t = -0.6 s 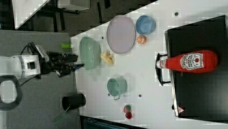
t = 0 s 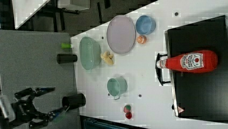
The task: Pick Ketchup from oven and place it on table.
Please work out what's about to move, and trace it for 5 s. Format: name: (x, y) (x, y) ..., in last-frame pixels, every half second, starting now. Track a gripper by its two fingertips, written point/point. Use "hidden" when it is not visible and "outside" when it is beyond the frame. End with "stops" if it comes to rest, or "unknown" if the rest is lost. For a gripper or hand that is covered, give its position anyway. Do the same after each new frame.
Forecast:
red plush ketchup bottle: (190, 62) (190, 62) (190, 62) (191, 62) (192, 62) (193, 62) (196, 61) (194, 59) (176, 58) (140, 60) (105, 61)
black robot gripper: (55, 89)/(67, 107) (92, 76)/(102, 97) (129, 64)/(137, 88) (153, 57)/(159, 82) (169, 55)/(173, 78) (184, 52)/(187, 74) (193, 51)/(195, 71) (190, 51)/(191, 70) (169, 51)/(171, 70) (135, 53)/(138, 68) (100, 55)/(105, 65)

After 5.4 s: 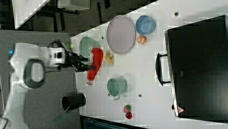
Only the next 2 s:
red plush ketchup bottle: (94, 64) (112, 67) (130, 69) (135, 69) (137, 68)
black robot gripper: (90, 60)/(95, 67) (108, 62)/(113, 70) (126, 64)/(131, 73) (122, 63)/(129, 74) (119, 63)/(126, 74)

